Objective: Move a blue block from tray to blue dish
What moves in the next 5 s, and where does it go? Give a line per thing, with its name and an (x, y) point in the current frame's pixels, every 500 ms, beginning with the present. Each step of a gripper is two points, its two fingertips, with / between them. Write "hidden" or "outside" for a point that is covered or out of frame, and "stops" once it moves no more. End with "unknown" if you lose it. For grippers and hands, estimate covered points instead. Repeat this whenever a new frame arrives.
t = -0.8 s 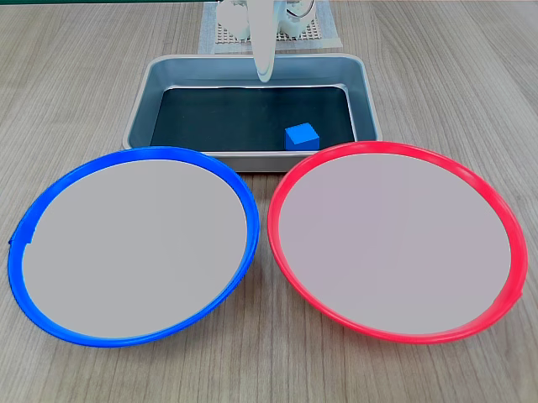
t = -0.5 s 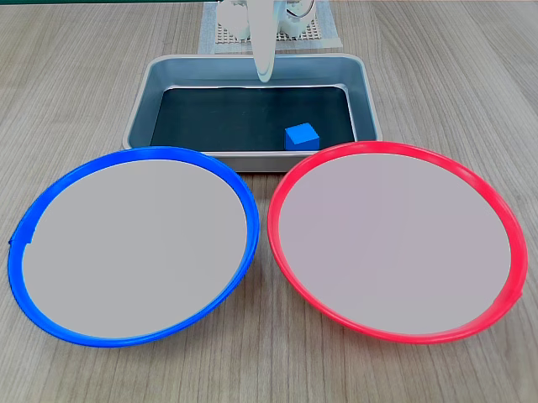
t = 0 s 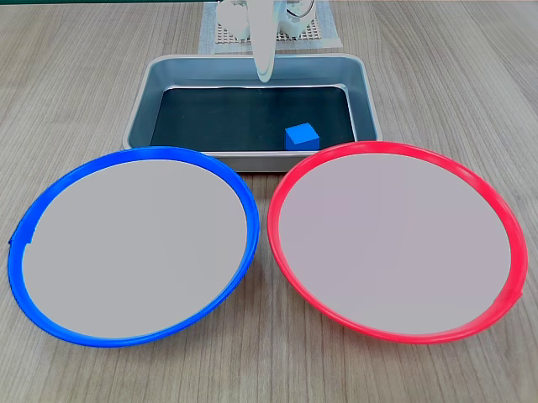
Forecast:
blue block: (302, 138) (302, 138) (302, 138) (302, 138) (302, 138) (302, 138) (300, 139) (312, 97) (269, 76) (113, 156) (119, 246)
white robot gripper: (265, 81)/(265, 76) (276, 81)/(275, 76) (241, 85)/(254, 82) (256, 88)/(297, 82) (263, 107)/(304, 100) (274, 120)/(319, 113) (280, 139)/(318, 134) (294, 109)/(328, 105) (252, 86)/(284, 78) (101, 158)/(124, 145) (132, 72)/(151, 58)

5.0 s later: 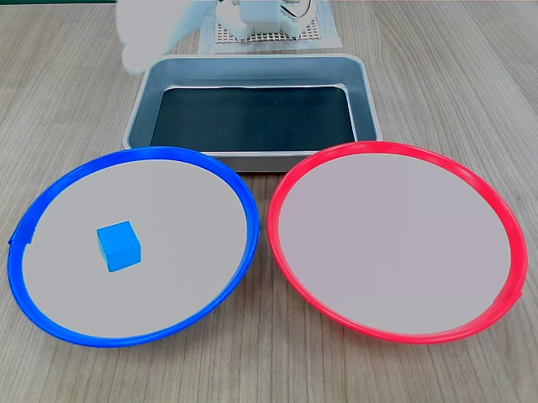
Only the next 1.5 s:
white robot gripper: (132, 72)/(151, 58) (302, 43)/(293, 38) (284, 59)/(280, 54) (266, 76)/(267, 70)

